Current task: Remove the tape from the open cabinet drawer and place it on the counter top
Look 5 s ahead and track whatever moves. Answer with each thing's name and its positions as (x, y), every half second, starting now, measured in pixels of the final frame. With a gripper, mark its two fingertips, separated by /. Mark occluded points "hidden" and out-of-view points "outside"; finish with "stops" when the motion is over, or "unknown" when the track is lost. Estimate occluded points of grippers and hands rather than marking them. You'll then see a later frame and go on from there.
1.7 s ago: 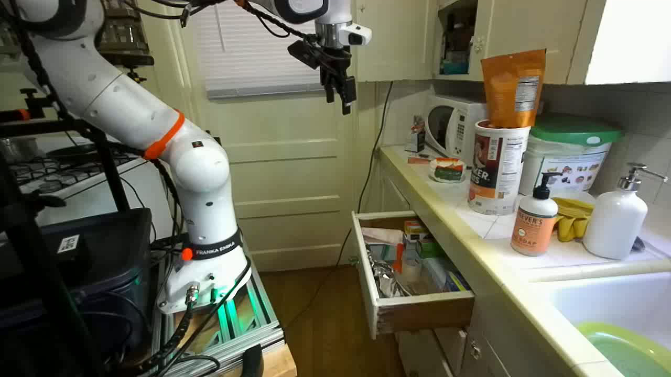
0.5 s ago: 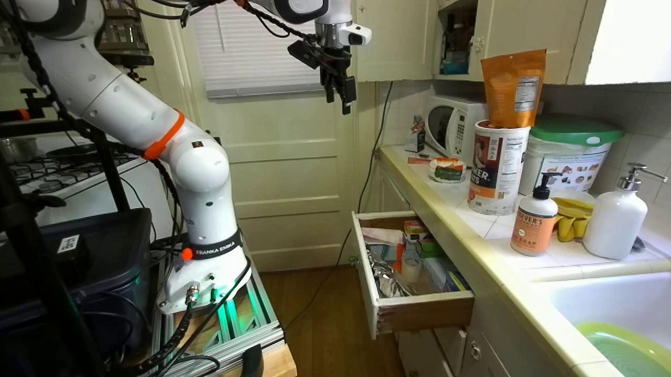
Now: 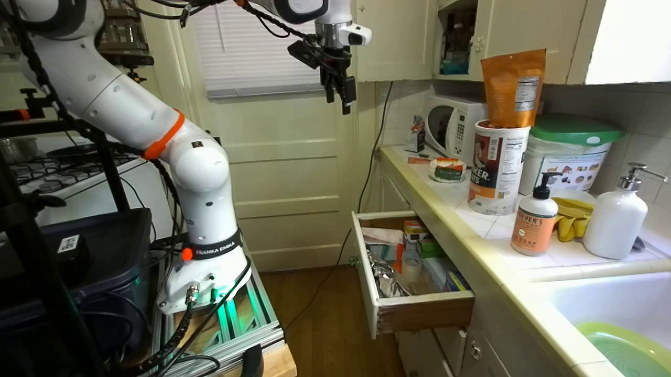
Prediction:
gripper: (347, 115)/(332, 104) (355, 148)/(343, 134) (360, 194)/(349, 178) (376, 219)/(365, 202) (378, 220)/(367, 203) (397, 245)/(387, 227) (415, 255)/(404, 237) (413, 259)/(404, 241) (414, 257)/(406, 240) (411, 259)/(405, 246) (410, 259)/(407, 253)

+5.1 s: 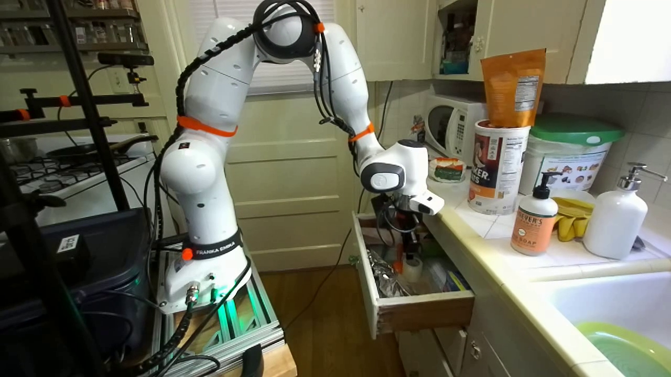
roll of white tape: (412, 269) (413, 270) (413, 270) (413, 270) (411, 270) (417, 264) (416, 247) (406, 211) (423, 187) (434, 178) (440, 167)
gripper: (410, 259)/(407, 253) (412, 262)/(407, 254) (415, 264)/(411, 256) (415, 265)/(410, 256) (410, 269)/(406, 262) (409, 270)/(408, 267) (419, 247)/(418, 244) (398, 208)/(397, 206) (422, 185)/(420, 183) (432, 177)/(429, 176) (437, 167)/(434, 166)

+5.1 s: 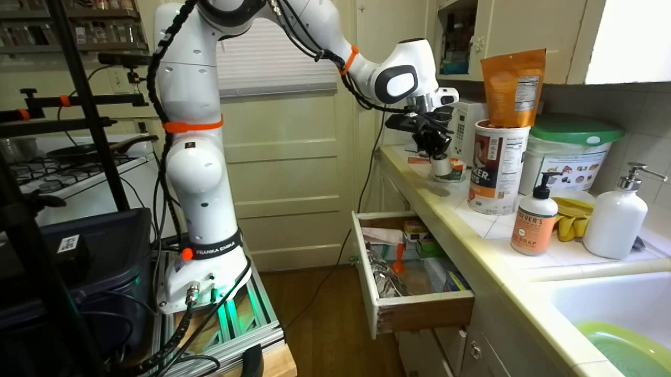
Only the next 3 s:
roll of white tape: (441, 165) (441, 167) (439, 179) stops
gripper: (438, 165)/(435, 164) (438, 165)/(435, 164) (437, 176)/(433, 175) (443, 178)/(431, 174) (440, 161)/(418, 154) (410, 150)/(393, 141) (356, 169)/(349, 161)

